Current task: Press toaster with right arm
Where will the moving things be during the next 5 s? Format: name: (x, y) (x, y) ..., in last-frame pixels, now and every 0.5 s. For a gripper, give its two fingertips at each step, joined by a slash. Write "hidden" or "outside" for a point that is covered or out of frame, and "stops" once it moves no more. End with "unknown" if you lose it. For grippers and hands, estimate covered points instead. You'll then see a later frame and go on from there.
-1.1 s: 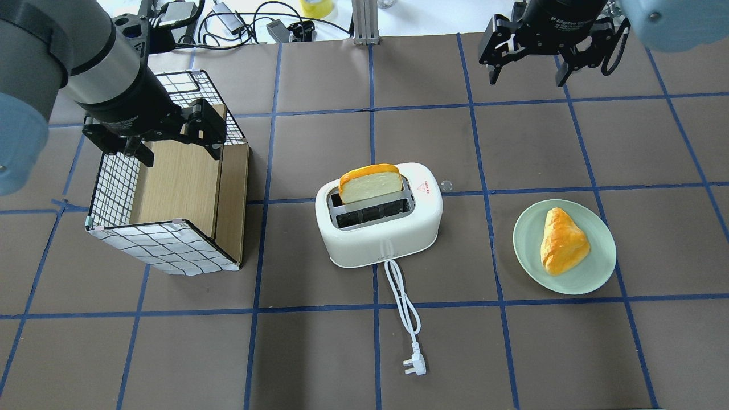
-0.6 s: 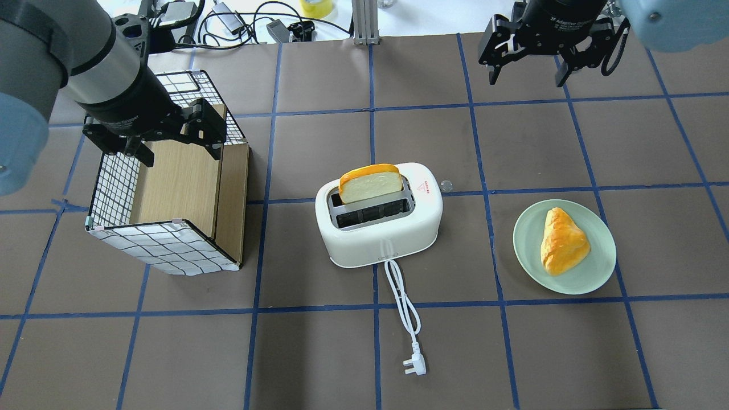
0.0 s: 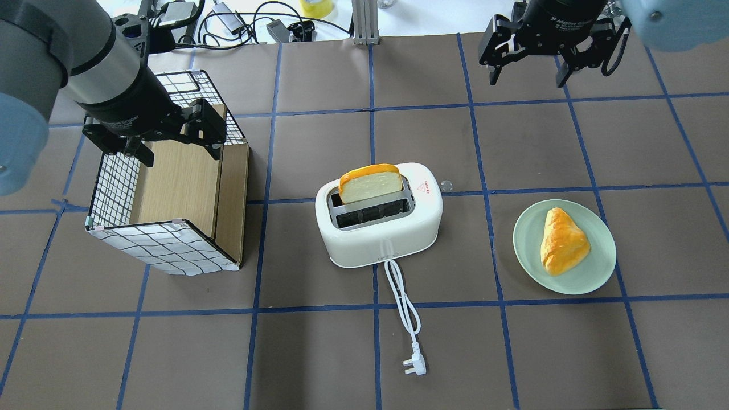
right gripper: (492, 84)/(559, 87) (494, 86)/(559, 88) (496, 88)/(554, 89) (488, 111)/(513, 112) (477, 131)/(482, 132) (464, 146)/(468, 149) (451, 162)/(455, 166) (441, 175)/(444, 179) (440, 177)/(443, 182) (439, 180)/(442, 185) (439, 183)/(442, 187)

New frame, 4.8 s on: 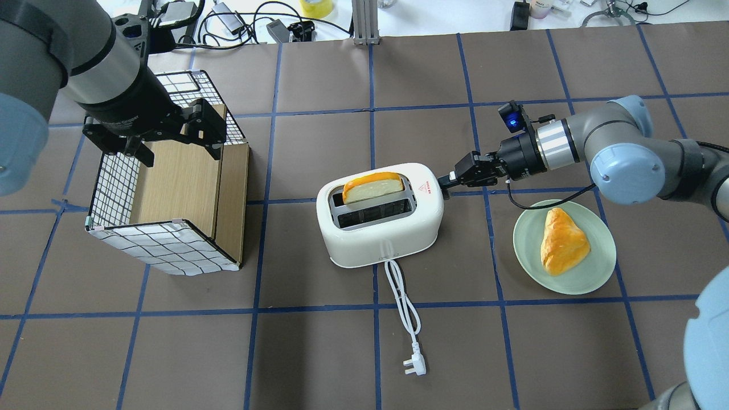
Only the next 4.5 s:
right gripper: (439, 182)/(442, 187) (438, 183)/(442, 188) (438, 181)/(441, 187) (448, 172)/(450, 176) (479, 153)/(483, 157) (497, 133)/(501, 137) (514, 114)/(519, 117) (506, 94)/(537, 97) (490, 82)/(550, 86) (485, 89)/(551, 88)

